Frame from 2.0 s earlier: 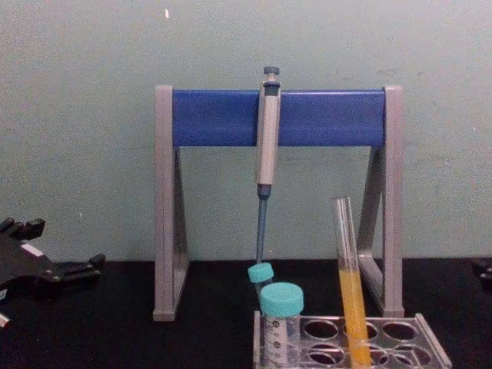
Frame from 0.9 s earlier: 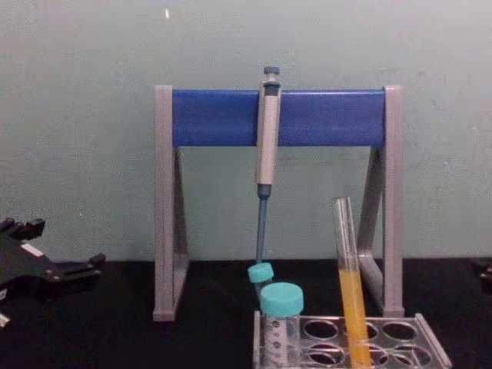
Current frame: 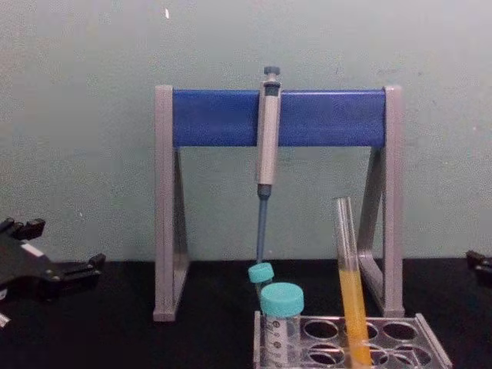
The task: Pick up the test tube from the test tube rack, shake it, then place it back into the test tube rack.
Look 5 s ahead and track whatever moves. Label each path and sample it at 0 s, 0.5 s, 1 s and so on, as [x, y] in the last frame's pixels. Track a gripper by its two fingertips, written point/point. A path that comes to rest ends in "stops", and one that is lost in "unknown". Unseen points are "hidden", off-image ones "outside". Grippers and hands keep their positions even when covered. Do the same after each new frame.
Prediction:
robot's right gripper: [473, 258]/outside [462, 259]/outside [448, 269]/outside [403, 276]/[453, 248] [364, 289]/[412, 261] [340, 290]/[388, 264] [328, 291]/[377, 269] [317, 291]/[366, 268] [312, 290]/[361, 266] [315, 288]/[359, 267] [326, 282]/[349, 272]

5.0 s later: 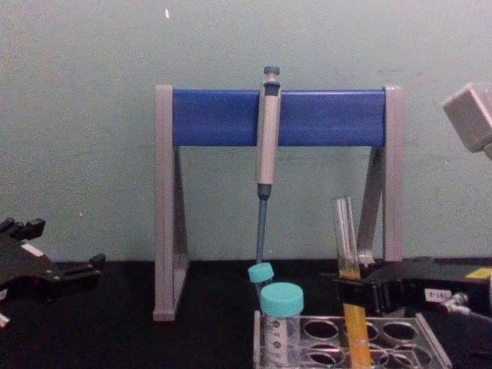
glass test tube with orange liquid: [351, 293] [357, 292] [357, 291] [356, 288] [355, 273] [357, 253] [362, 226] [372, 210] [385, 210] [389, 208] [376, 209]
robot's right gripper: [326, 282]/[349, 271] [333, 279]/[345, 274] [333, 279]/[345, 273] [332, 277]/[344, 272] [331, 258]/[343, 253] [331, 239]/[343, 233] [338, 210]/[350, 205] [343, 196]/[355, 189] [363, 194]/[375, 189] [361, 196]/[373, 190] [349, 197]/[360, 191]

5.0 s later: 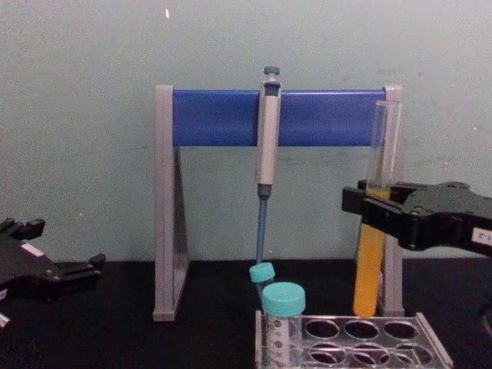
glass test tube with orange liquid: [376, 209] [351, 193] [380, 192] [409, 191] [376, 210] [338, 201] [356, 196] [371, 214] [347, 193] [382, 188] [403, 191]
robot's right gripper: [349, 197]/[360, 191] [327, 180]/[339, 174] [362, 172]/[373, 167] [384, 179]/[396, 174] [348, 199]/[360, 192] [306, 191]/[318, 185] [374, 193]/[386, 187] [339, 202]/[351, 196] [317, 177]/[329, 172] [361, 174]/[372, 170] [387, 175]/[398, 170]

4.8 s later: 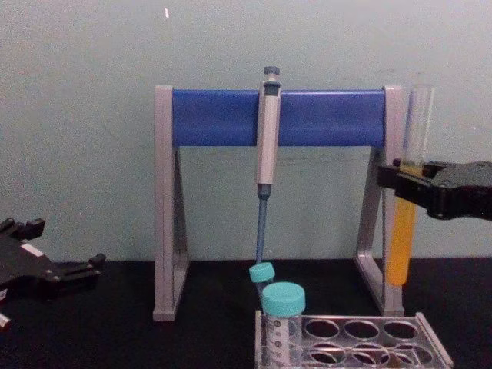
glass test tube with orange liquid: [409, 185] [395, 200] [387, 209] [392, 208] [402, 209] [416, 214] [414, 221] [411, 229] [409, 239] [407, 249] [404, 260]
robot's right gripper: [385, 172]/[396, 168] [366, 193]/[377, 187] [360, 197]/[371, 190] [361, 196]/[372, 190] [379, 193]/[390, 187] [391, 203]/[401, 196] [386, 207]/[397, 201] [385, 215]/[395, 208] [381, 225]/[391, 218] [379, 237]/[389, 229] [378, 248]/[388, 240]

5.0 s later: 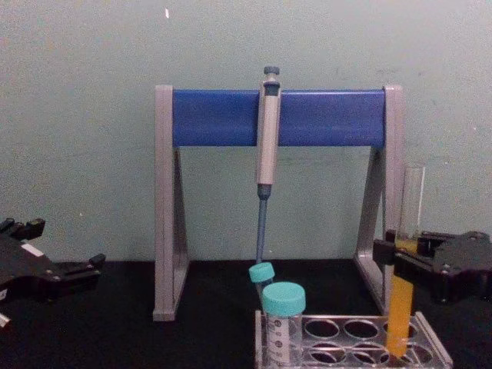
glass test tube with orange liquid: [404, 260] [404, 274] [404, 281] [404, 290] [398, 290] [393, 291] stops
robot's right gripper: [378, 248]/[388, 240] [378, 260]/[388, 253] [378, 269]/[387, 261] [377, 277]/[387, 270] [378, 282]/[387, 274] [375, 282]/[388, 272] [364, 290]/[397, 265] [369, 275]/[411, 246] [386, 234]/[430, 215] [429, 226]/[483, 211] [462, 241]/outside

